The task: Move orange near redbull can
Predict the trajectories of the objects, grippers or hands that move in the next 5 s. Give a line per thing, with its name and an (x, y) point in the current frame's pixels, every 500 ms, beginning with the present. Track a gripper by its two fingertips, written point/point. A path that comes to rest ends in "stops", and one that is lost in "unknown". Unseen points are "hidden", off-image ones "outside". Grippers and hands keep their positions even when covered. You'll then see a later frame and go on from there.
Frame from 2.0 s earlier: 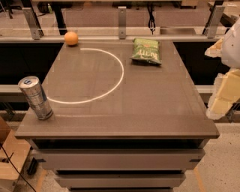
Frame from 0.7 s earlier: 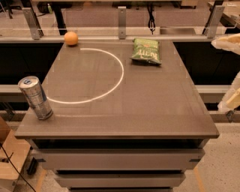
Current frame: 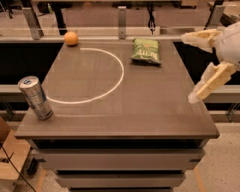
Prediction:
robot gripper with yellow fingers: (191, 100)/(182, 38) (172, 89)/(179, 34) (160, 84)/(174, 33) (148, 81)/(164, 33) (129, 77)/(147, 35) (122, 75)/(140, 35) (113, 72)/(133, 35) (98, 67)/(121, 31) (87, 63)/(111, 31) (81, 61)/(104, 33) (79, 60)/(104, 35)

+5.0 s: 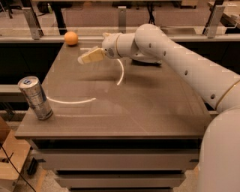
robot gripper with yellow fingers: (79, 60)/(104, 35) (72, 58)/(98, 34) (64, 56)/(92, 34) (62, 54)/(92, 33) (62, 51)/(93, 33) (60, 50)/(91, 34) (58, 48)/(88, 33) (54, 46)/(83, 31) (54, 46)/(83, 31) (56, 44)/(80, 32) (61, 41)/(71, 35)

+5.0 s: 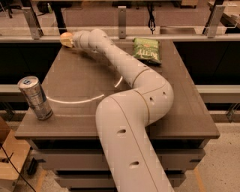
orange: (67, 39) (68, 38) (69, 33) (73, 31) (80, 33) (85, 39) (89, 45) (84, 54) (76, 66) (69, 80) (65, 89)
robot gripper with yellow fingers: (61, 41)/(71, 35) (63, 40)/(73, 33) (63, 35)/(74, 28) (68, 33)/(78, 25) (75, 36)/(85, 25) (79, 42)/(89, 31) (84, 48)/(94, 36) (78, 58)/(88, 44) (71, 71)/(79, 55) (64, 85)/(73, 68) (59, 95)/(70, 77)

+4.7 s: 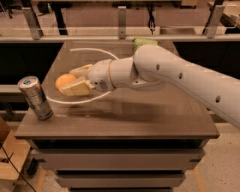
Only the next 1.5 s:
orange: (66, 84) (64, 91) (62, 98) (60, 103)
robot gripper with yellow fingers: (61, 90)/(71, 72) (58, 97)/(69, 79) (55, 104)/(67, 86) (53, 109)/(66, 91)

